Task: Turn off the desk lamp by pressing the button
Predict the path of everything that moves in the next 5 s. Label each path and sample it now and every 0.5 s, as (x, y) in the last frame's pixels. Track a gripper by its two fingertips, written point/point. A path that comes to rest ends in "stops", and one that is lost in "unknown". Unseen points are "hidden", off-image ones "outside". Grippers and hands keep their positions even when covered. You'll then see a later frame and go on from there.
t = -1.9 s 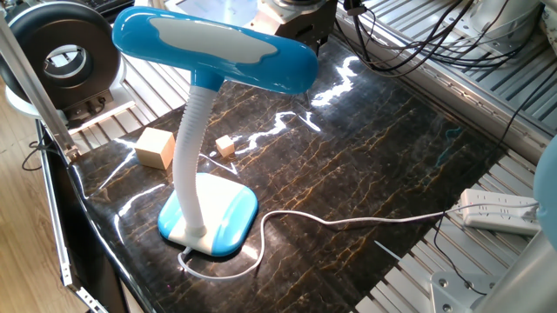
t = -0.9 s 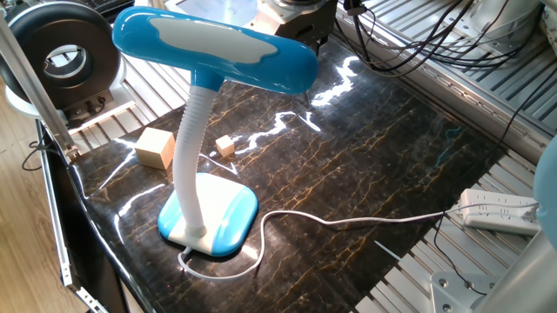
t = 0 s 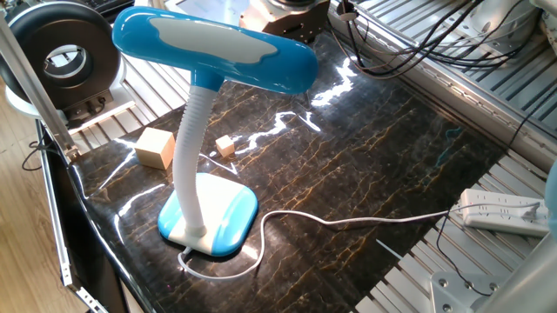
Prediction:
black robot gripper: (279, 76)/(285, 74) (282, 76)/(287, 74) (285, 74)/(291, 73) (290, 71)/(296, 70) (296, 71)/(301, 70) (295, 77)/(300, 76) (282, 90)/(287, 89) (276, 100)/(281, 99) (279, 104)/(283, 103) (285, 104)/(289, 103) (289, 105)/(294, 104)

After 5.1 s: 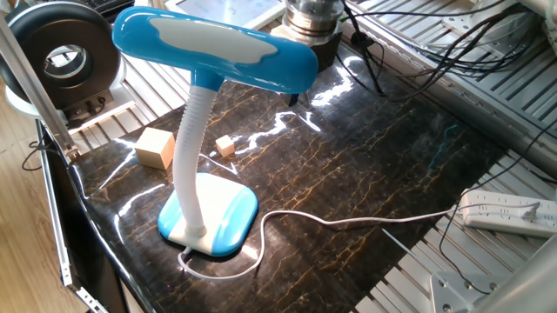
black robot gripper: (290, 105)/(294, 104) (269, 113)/(273, 113) (254, 117)/(260, 117) (269, 116)/(274, 115) (279, 114)/(284, 113) (279, 115)/(284, 114) (271, 118)/(275, 118) (256, 126)/(261, 126) (242, 138)/(246, 138) (236, 143)/(241, 143) (244, 140)/(248, 141)

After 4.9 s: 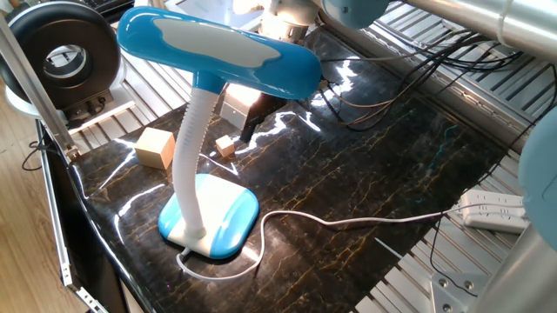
black robot gripper: (242, 141)/(246, 142) (251, 135)/(255, 136) (248, 133)/(253, 133) (254, 130)/(259, 131) (254, 130)/(259, 131) (242, 138)/(246, 139) (235, 143)/(240, 144) (242, 143)/(246, 143) (229, 143)/(233, 143) (223, 151)/(228, 152) (223, 158)/(228, 159)

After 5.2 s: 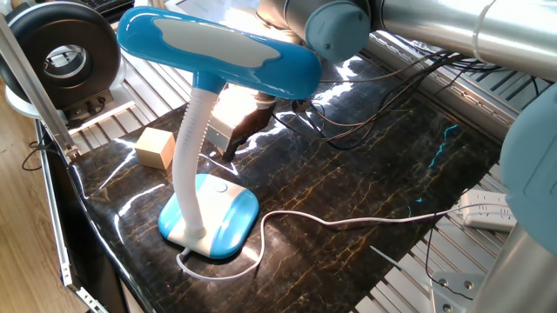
blue and white desk lamp: (211, 128) (211, 128) (211, 128) (211, 129) (211, 129) (211, 129) (212, 131) (212, 133) (215, 136) stops
black robot gripper: (224, 160)/(229, 162) (227, 162)/(232, 163) (231, 164)/(237, 166) (236, 166)/(241, 168) (234, 166)/(240, 168) (232, 166)/(238, 168) (227, 167)/(232, 169) (220, 169)/(225, 171) (215, 172)/(220, 173) stops

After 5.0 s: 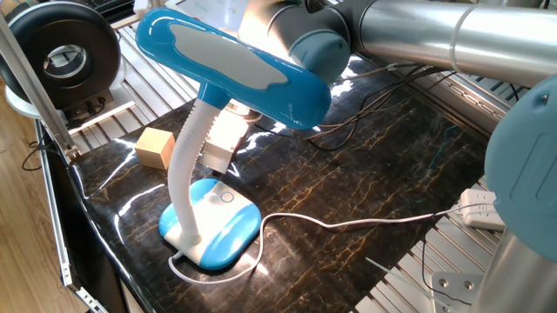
black robot gripper: (213, 172)/(218, 174) (213, 174)/(218, 176) (219, 177)/(225, 178) (225, 177)/(230, 179) (227, 177)/(232, 179) (225, 172)/(231, 174) (226, 172)/(231, 174) (226, 172)/(231, 174) (227, 172)/(231, 174) (230, 170)/(234, 172) (232, 169)/(237, 170)

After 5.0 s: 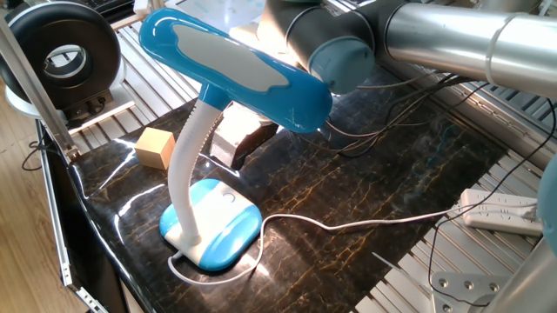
black robot gripper: (232, 169)/(237, 170) (237, 171)/(241, 173) (242, 174)/(247, 176) (248, 178)/(252, 179) (251, 181)/(255, 183) (242, 182)/(246, 184) (232, 186)/(236, 188) (227, 191)/(231, 193) (224, 194)/(229, 196) stops

